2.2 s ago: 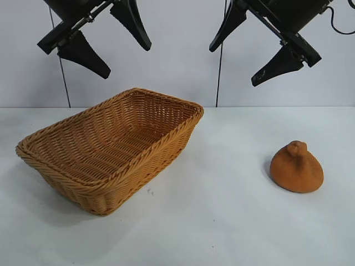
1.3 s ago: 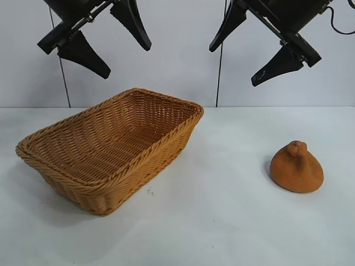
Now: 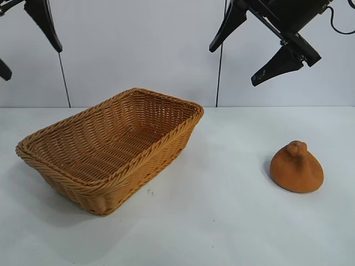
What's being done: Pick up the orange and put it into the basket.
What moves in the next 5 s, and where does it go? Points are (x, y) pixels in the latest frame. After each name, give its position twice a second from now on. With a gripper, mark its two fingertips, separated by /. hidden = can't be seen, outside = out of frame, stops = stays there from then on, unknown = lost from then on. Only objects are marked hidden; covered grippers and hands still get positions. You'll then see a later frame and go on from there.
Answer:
brown wicker basket: (110, 151) (110, 151) (110, 151) (110, 151) (116, 148) (134, 132) (150, 138) (158, 149) (154, 155) stops
left gripper: (8, 79)/(60, 52) (1, 135)/(43, 99) (10, 173)/(53, 130) (39, 210)/(73, 170) (48, 197)/(68, 170) (58, 144)/(78, 130) (71, 133)/(94, 129) (74, 150)/(99, 147) (46, 119)/(94, 112) (22, 76)/(76, 70) (0, 57)/(50, 53)

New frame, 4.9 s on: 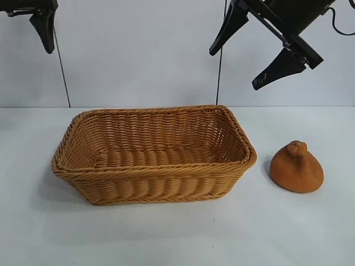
orange with knobbed top: (297, 168) (297, 168) (297, 168) (297, 168) (297, 168) (297, 168) (297, 169) (279, 130) (255, 78) (190, 72) (147, 131)
right gripper: (211, 54)/(254, 89) (212, 55)/(255, 89) (220, 57)/(266, 87) (229, 58)/(277, 86) (237, 59)/(288, 84) (261, 104)/(306, 118) (276, 151)/(311, 157) (266, 123)/(294, 124) (247, 71)/(268, 69) (185, 65)/(201, 62) (140, 122)/(159, 120)

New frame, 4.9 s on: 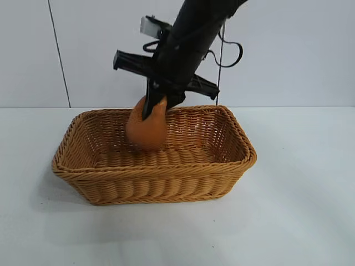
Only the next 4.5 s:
orange with knobbed top: (147, 124) (149, 150) (146, 153) stops
right gripper: (143, 119)/(157, 114) (133, 131)/(168, 137) (157, 84)/(210, 82) (239, 66)/(295, 68) (305, 66)/(352, 72) (331, 87)/(354, 91) outside outside outside outside

